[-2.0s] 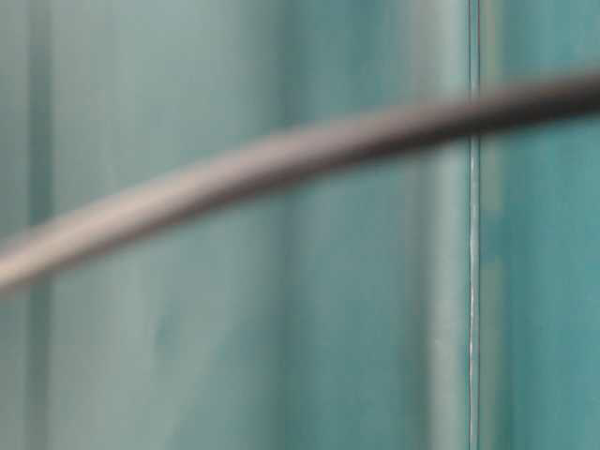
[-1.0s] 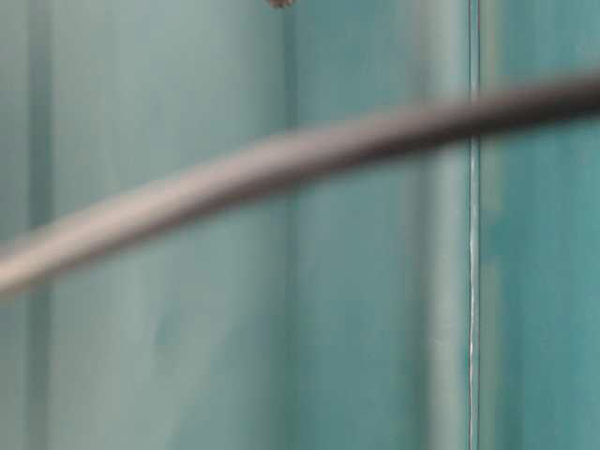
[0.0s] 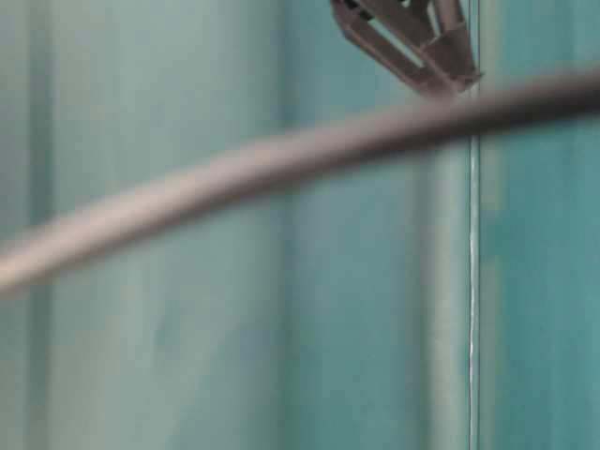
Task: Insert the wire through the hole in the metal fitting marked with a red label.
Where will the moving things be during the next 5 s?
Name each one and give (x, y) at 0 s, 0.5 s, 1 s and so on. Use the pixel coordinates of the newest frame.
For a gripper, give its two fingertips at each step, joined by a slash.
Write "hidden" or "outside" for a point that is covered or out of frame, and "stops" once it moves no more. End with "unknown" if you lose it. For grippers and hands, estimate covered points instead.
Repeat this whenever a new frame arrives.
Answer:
short white wire: hidden hidden hidden hidden hidden hidden hidden hidden hidden (553, 143) (462, 103)
left gripper: (450, 108)/(470, 86) (499, 105)/(540, 79) (552, 108)/(592, 82) (575, 108)/(598, 82) outside outside outside outside outside (544, 86)/(555, 80) (455, 42)/(466, 35)
right gripper: outside outside outside (493, 445)/(504, 448) (494, 445)/(505, 448) (495, 445)/(506, 448) (496, 445)/(506, 448) (495, 445)/(506, 448) (492, 444)/(503, 447) (466, 438)/(477, 442) (410, 437)/(421, 442)

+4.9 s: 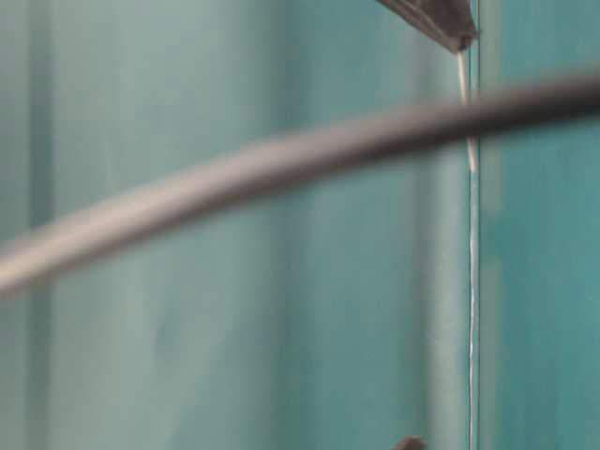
short white wire: (467, 111) (441, 68) (542, 81) hidden hidden hidden hidden hidden hidden hidden hidden
left gripper: (458, 50)/(470, 41) (437, 5)/(448, 2) (538, 7)/(548, 4) outside outside outside outside outside outside outside outside

